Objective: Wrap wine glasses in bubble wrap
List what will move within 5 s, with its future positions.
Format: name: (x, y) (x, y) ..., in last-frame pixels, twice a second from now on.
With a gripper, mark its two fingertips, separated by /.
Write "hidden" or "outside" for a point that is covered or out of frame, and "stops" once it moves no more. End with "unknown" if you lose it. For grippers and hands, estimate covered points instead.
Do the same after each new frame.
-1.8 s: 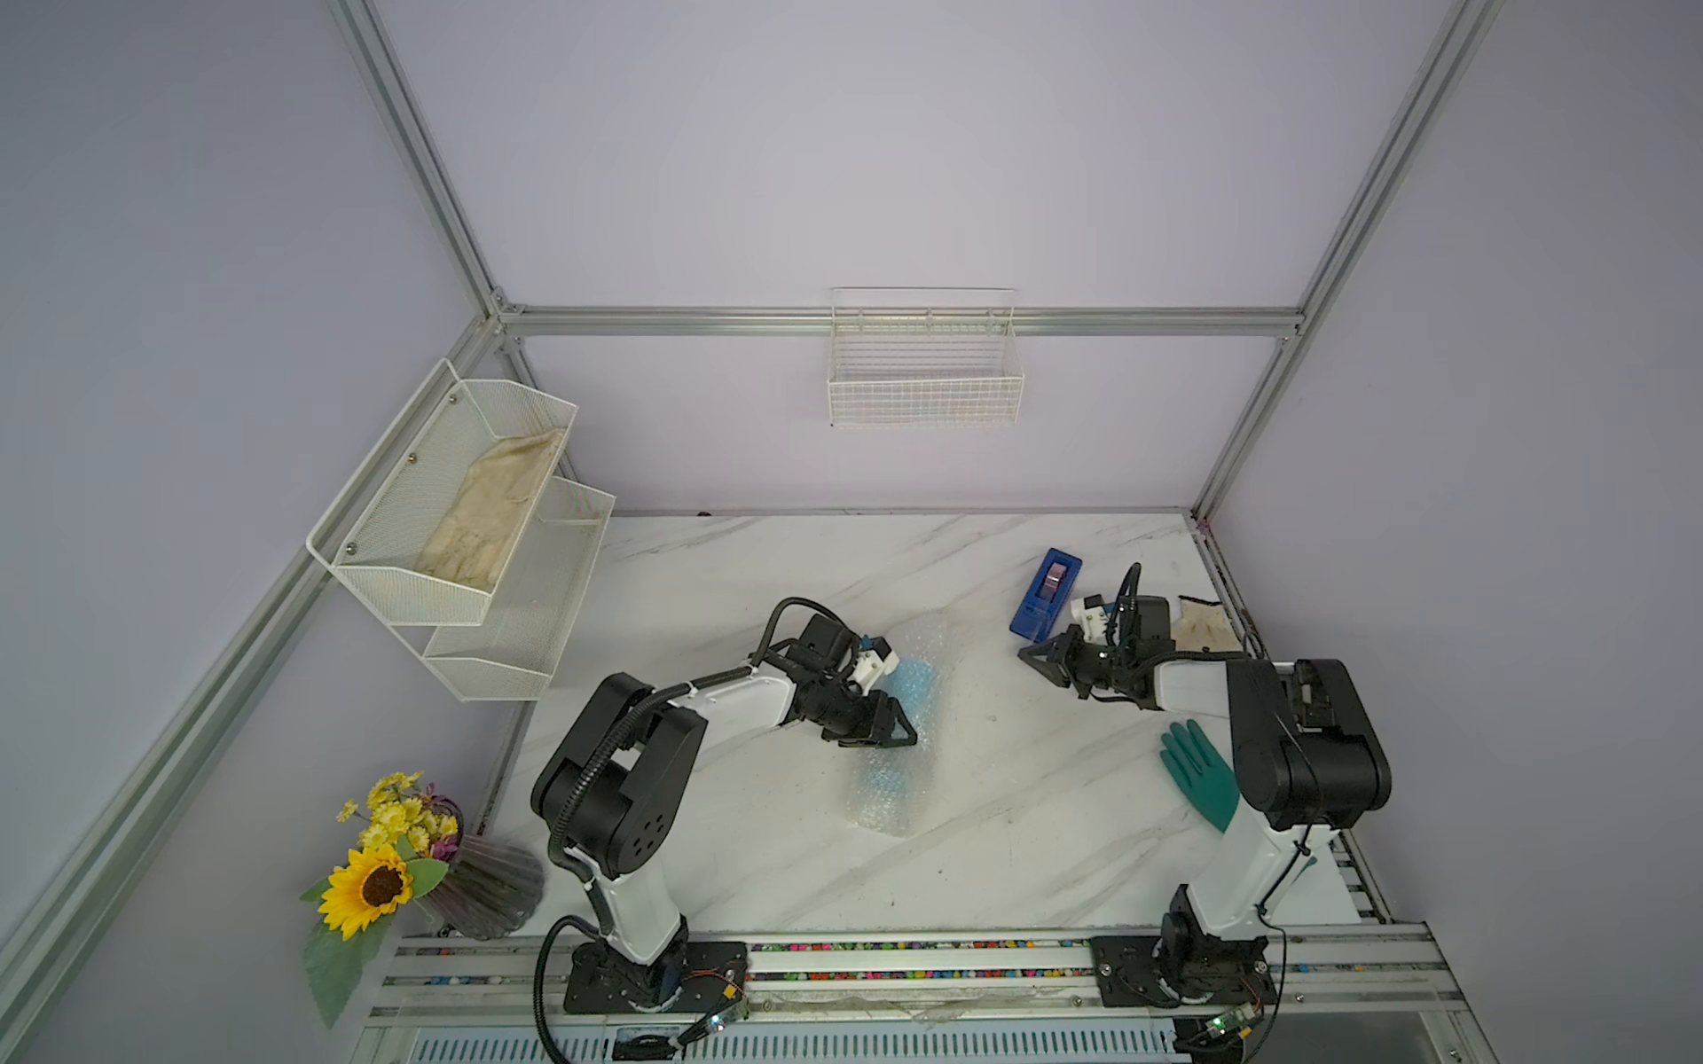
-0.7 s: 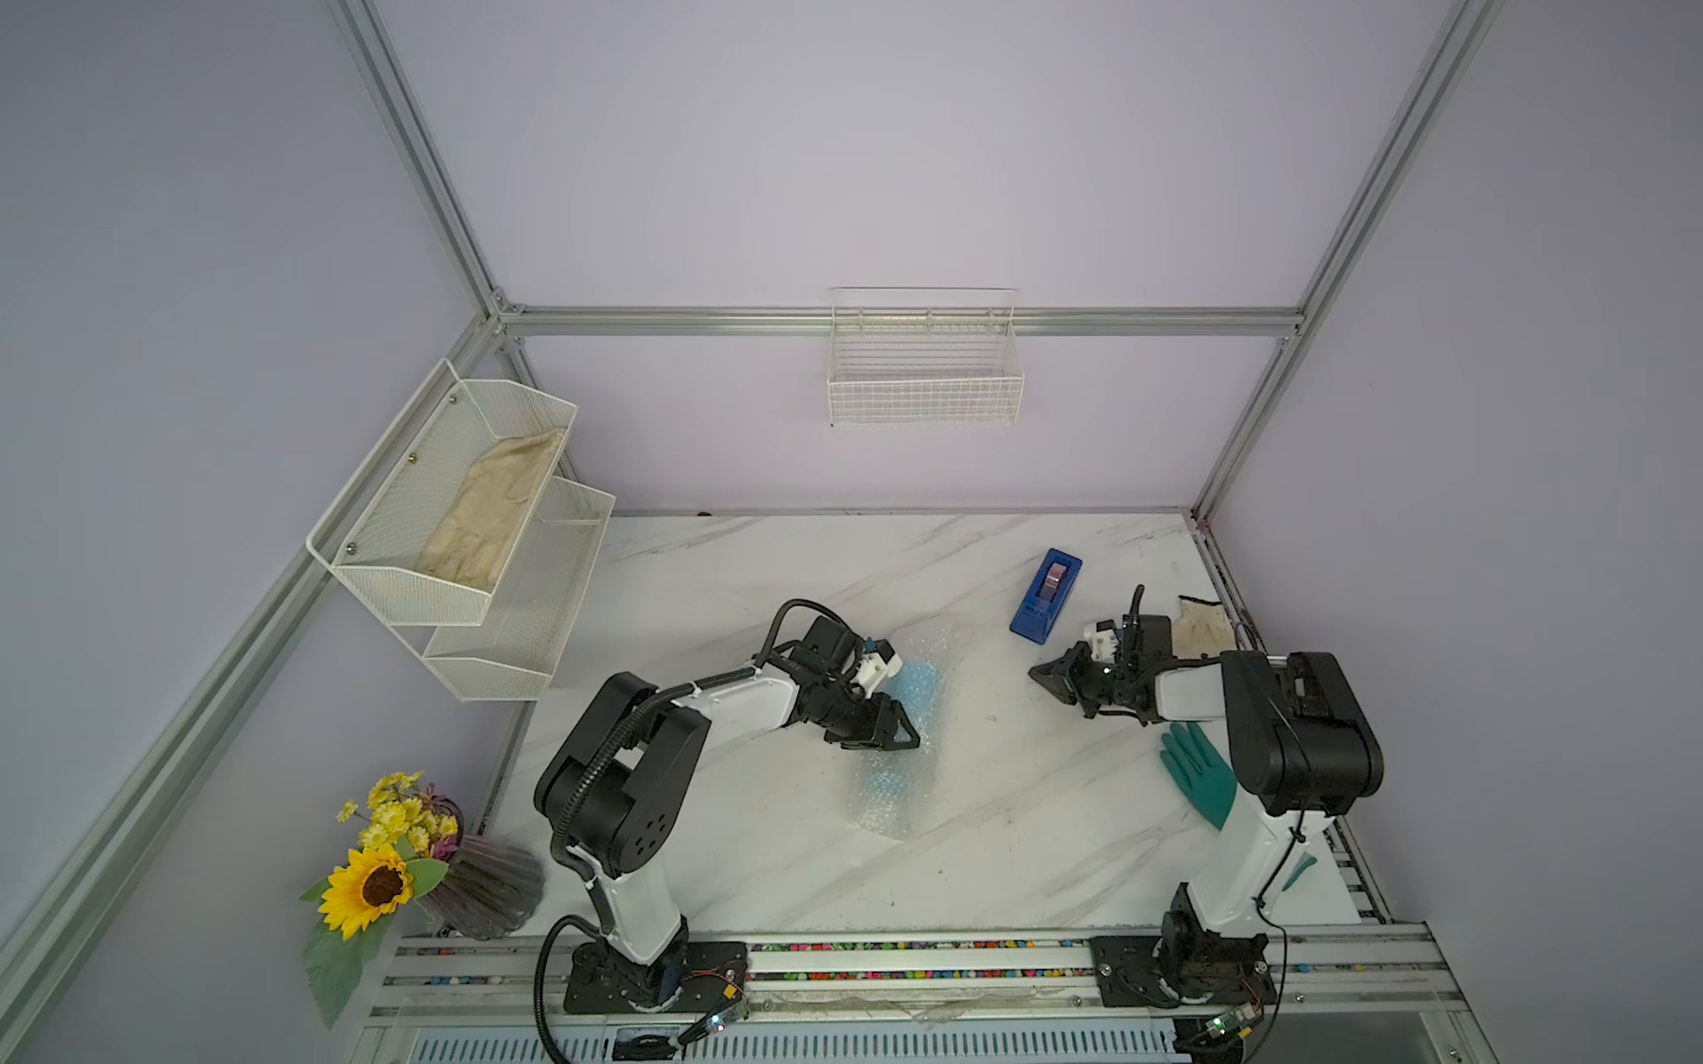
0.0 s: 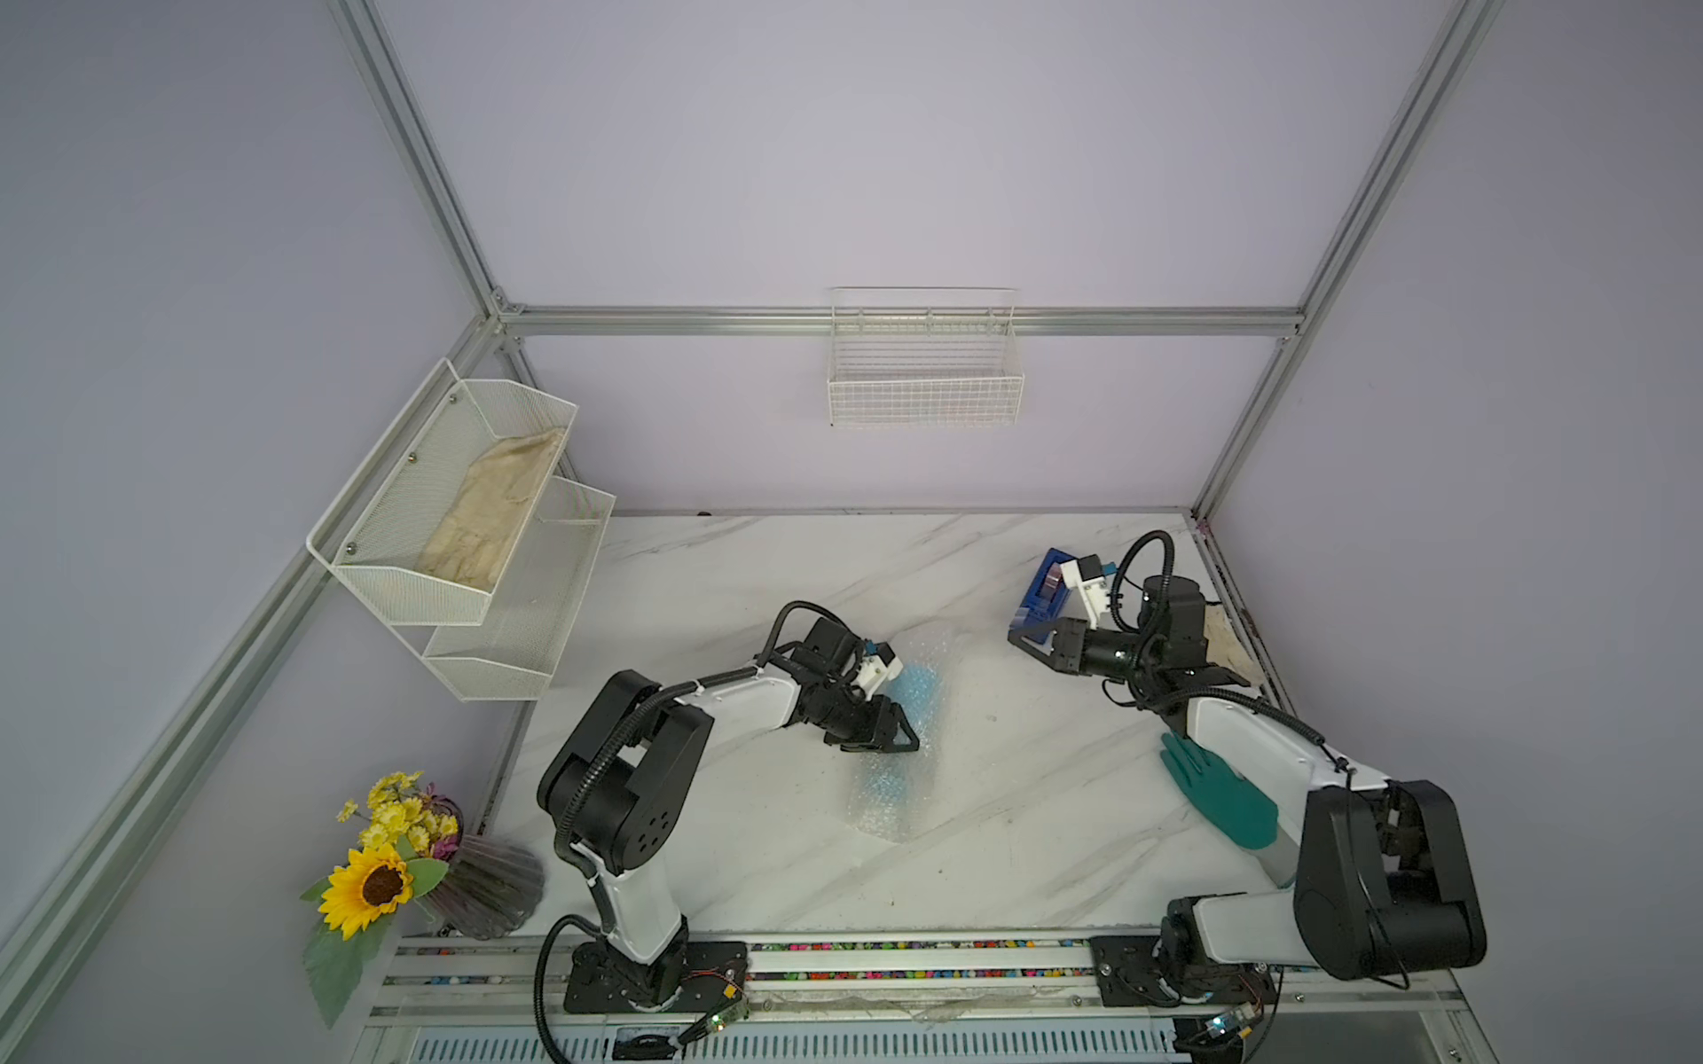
robot's right gripper: (1010, 637)/(1010, 637) (934, 717)/(934, 715) (923, 732)/(923, 731) (909, 713)/(909, 712) (912, 738)/(913, 737) (911, 730)/(912, 729) (913, 729)/(914, 729) (923, 707)/(931, 702) (930, 693)/(931, 692) (903, 720)/(904, 719) (903, 725)/(905, 724)

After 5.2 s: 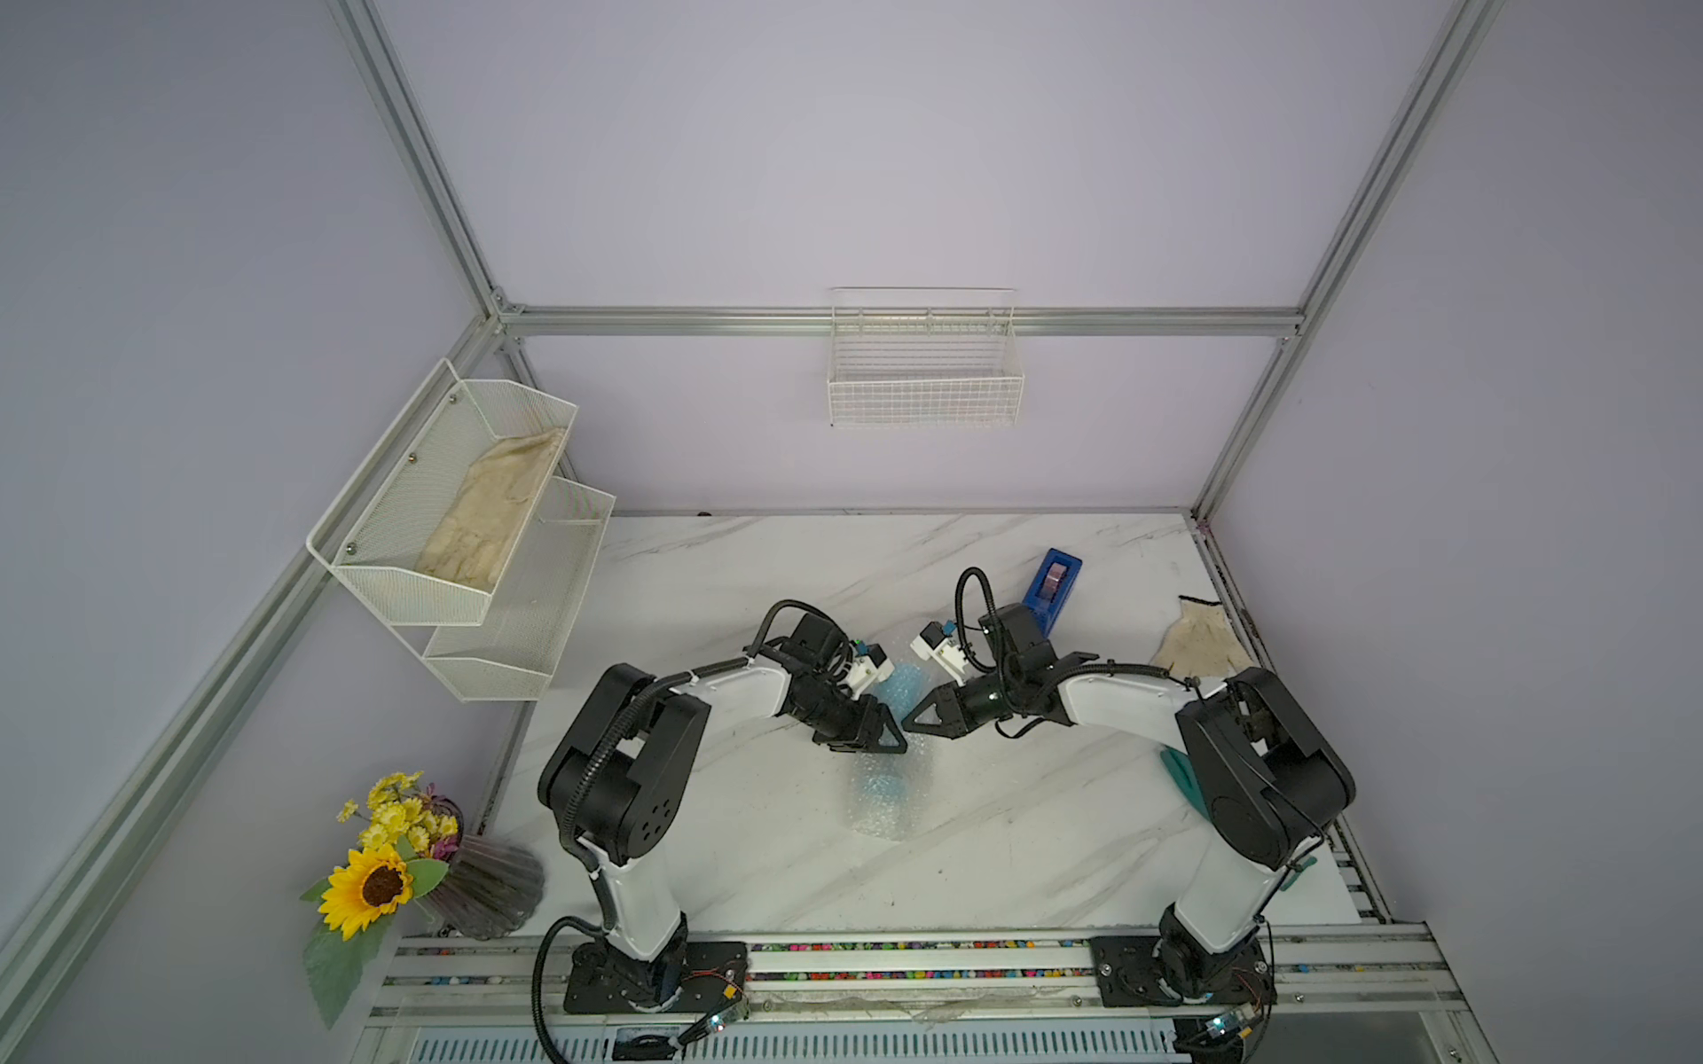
robot's left gripper: (885, 750)/(906, 749) (885, 749)/(906, 749) (885, 749)/(906, 749) (885, 750)/(906, 749) (885, 750)/(906, 750) (886, 750)/(906, 750) (879, 749)/(912, 749) (863, 719)/(912, 723) (871, 677)/(923, 678) (874, 687)/(928, 690) (875, 696)/(930, 702)
robot's right gripper: (903, 726)/(906, 725) (920, 737)/(923, 736) (929, 730)/(931, 729) (936, 723)/(938, 722) (903, 712)/(904, 711) (891, 700)/(893, 700) (928, 643)/(939, 644) (938, 671)/(953, 677) (949, 675)/(964, 683) (932, 666)/(945, 674) (918, 663)/(930, 670)

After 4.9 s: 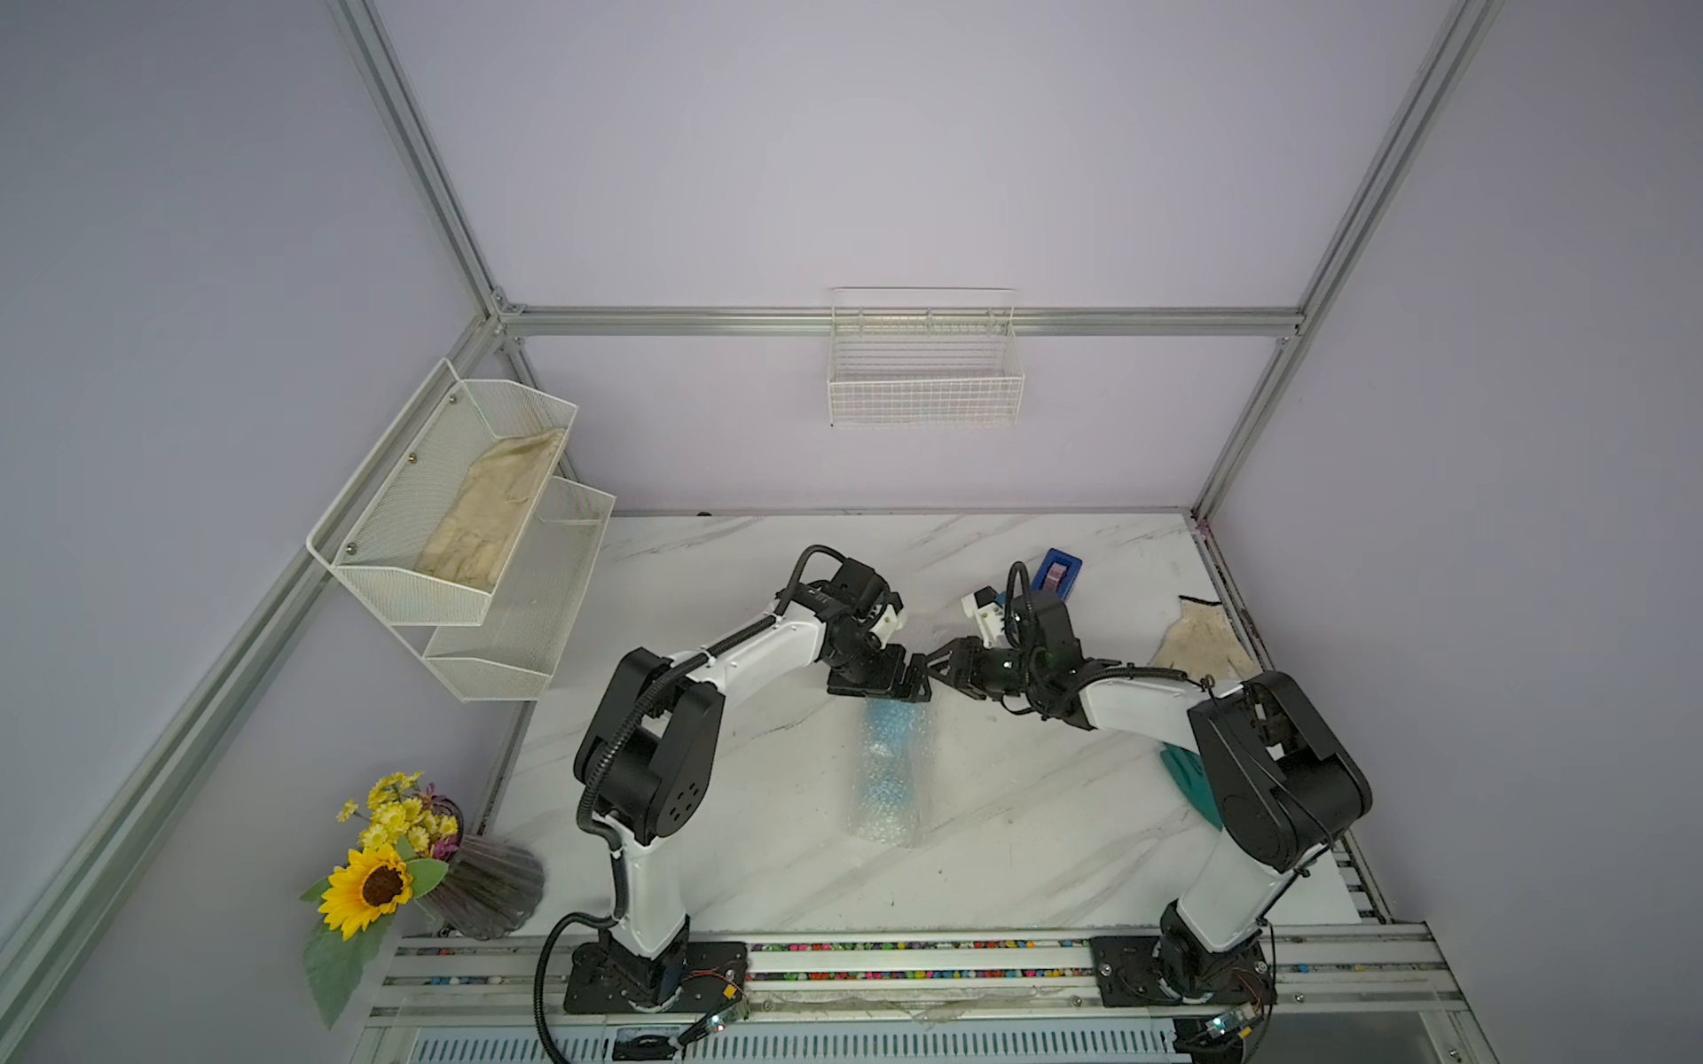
blue wine glass in bubble wrap: (894, 734) (895, 737) (897, 732) (897, 725) (904, 704) (919, 659) (929, 639) (945, 660) (935, 692) (930, 705) (929, 708)
robot's left gripper: (874, 693)/(930, 698) (869, 700)/(926, 706) (876, 688)/(931, 693) (881, 683)/(926, 687) (886, 663)/(930, 669) (891, 616)/(933, 628) (905, 611)/(947, 642) (919, 651)/(963, 695) (898, 690)/(944, 731) stops
robot's right gripper: (919, 663)/(932, 671) (916, 661)/(928, 668) (918, 658)/(930, 666) (923, 650)/(934, 658) (991, 604)/(1001, 611) (989, 622)/(1000, 630) (978, 581)/(988, 589) (975, 587)/(985, 592) (966, 601)/(975, 604) (972, 619)/(981, 620) (954, 671)/(962, 665)

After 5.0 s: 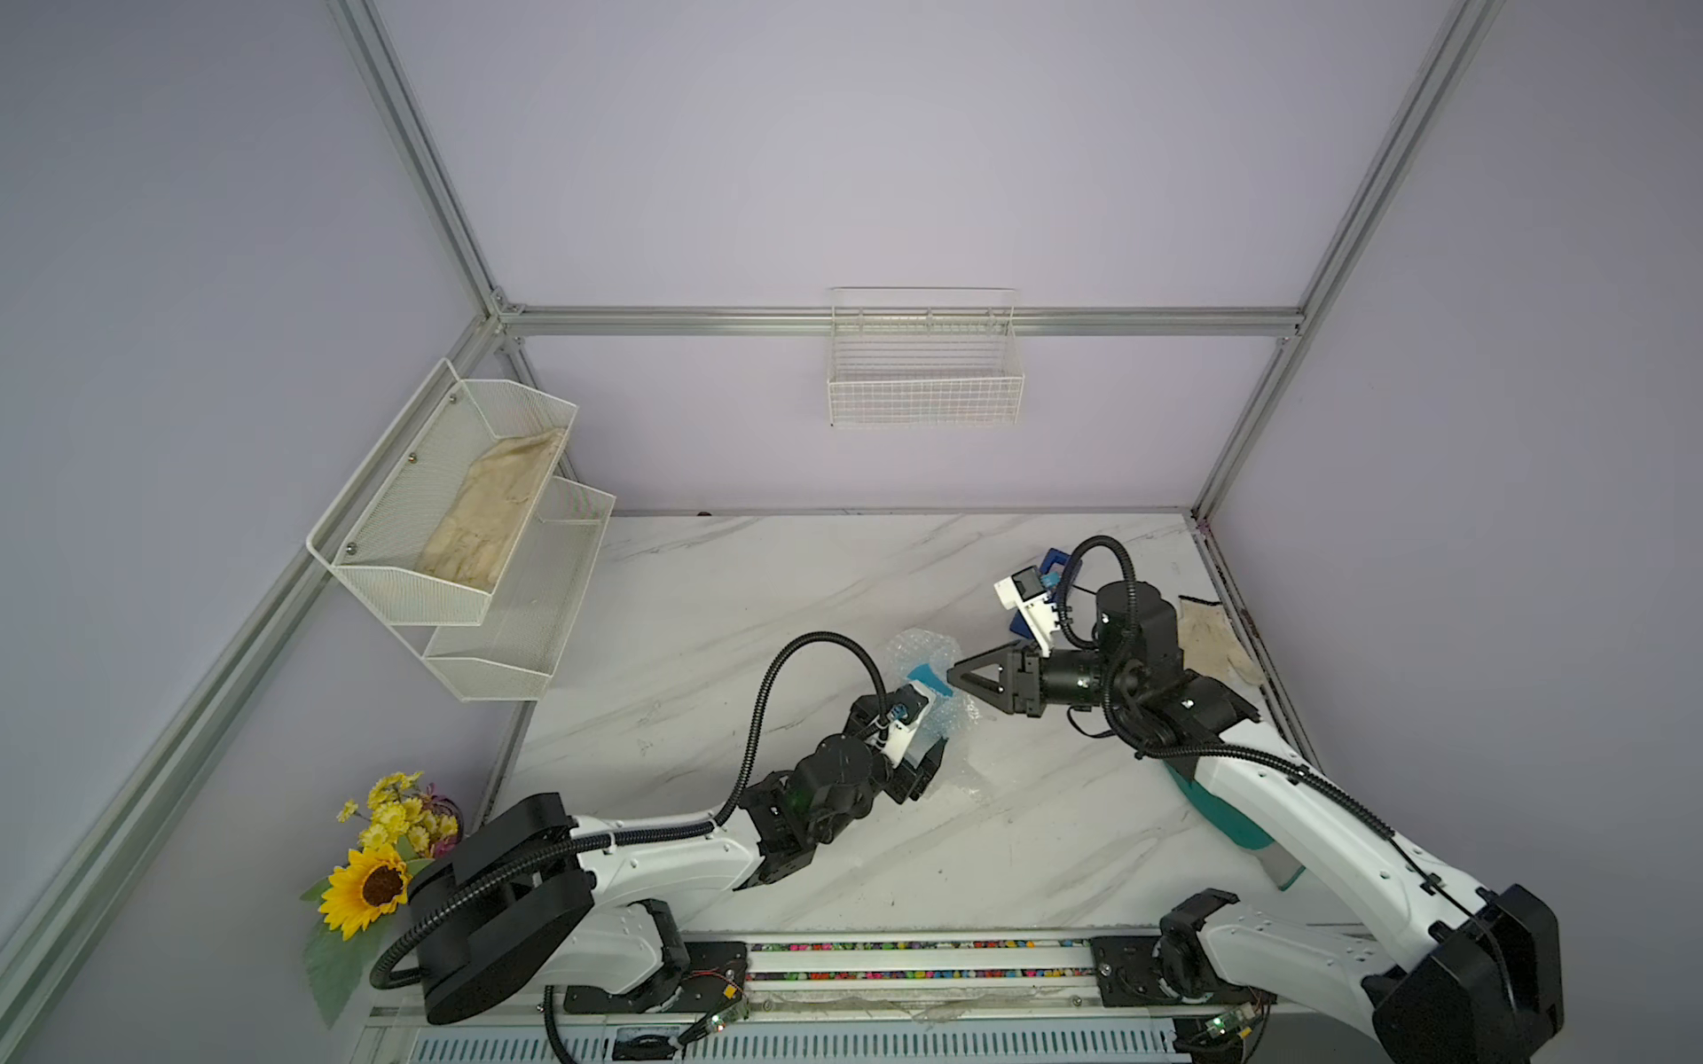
robot's left gripper: (903, 694)/(947, 733) (905, 695)/(946, 734) (896, 699)/(946, 751) (872, 664)/(906, 693) (923, 670)/(936, 687) (931, 679)/(935, 685) (942, 680)/(945, 684) (955, 695)/(957, 701) (936, 671)/(948, 692) (937, 667)/(949, 686) (958, 696)/(962, 702)
robot's right gripper: (950, 674)/(957, 669) (934, 691)/(946, 687) (929, 691)/(943, 688) (930, 691)/(941, 688) (929, 690)/(941, 688) (945, 668)/(961, 669) (972, 647)/(984, 647) (958, 666)/(967, 668) (941, 683)/(948, 684) stops

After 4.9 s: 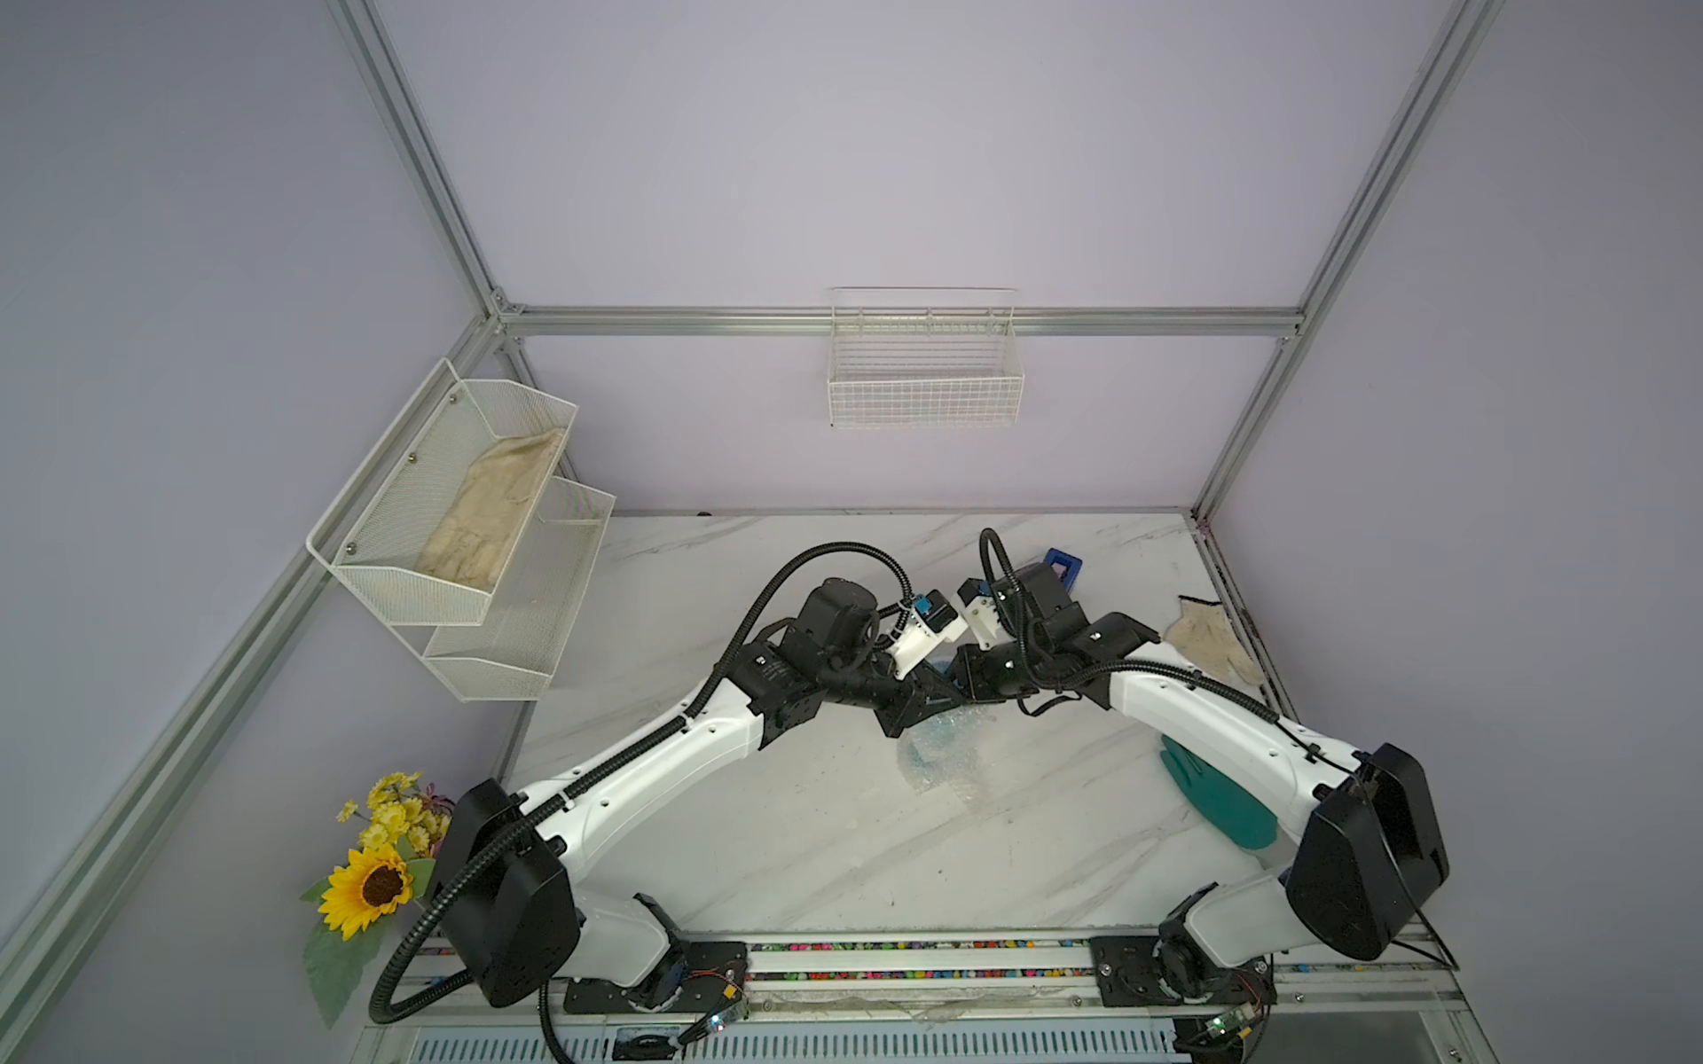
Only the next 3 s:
robot's left gripper: (955, 691)/(961, 700) (955, 709)/(957, 711) (943, 691)/(954, 703) (934, 634)/(953, 651) (713, 573)/(788, 581) (604, 668)/(673, 650) (632, 668)/(698, 655)
robot's right gripper: (937, 688)/(942, 688) (932, 685)/(943, 685) (1005, 610)/(1017, 612) (1036, 587)/(1051, 589) (1077, 607)/(1141, 620) (1098, 633)/(1164, 646) (1083, 618)/(1145, 623)

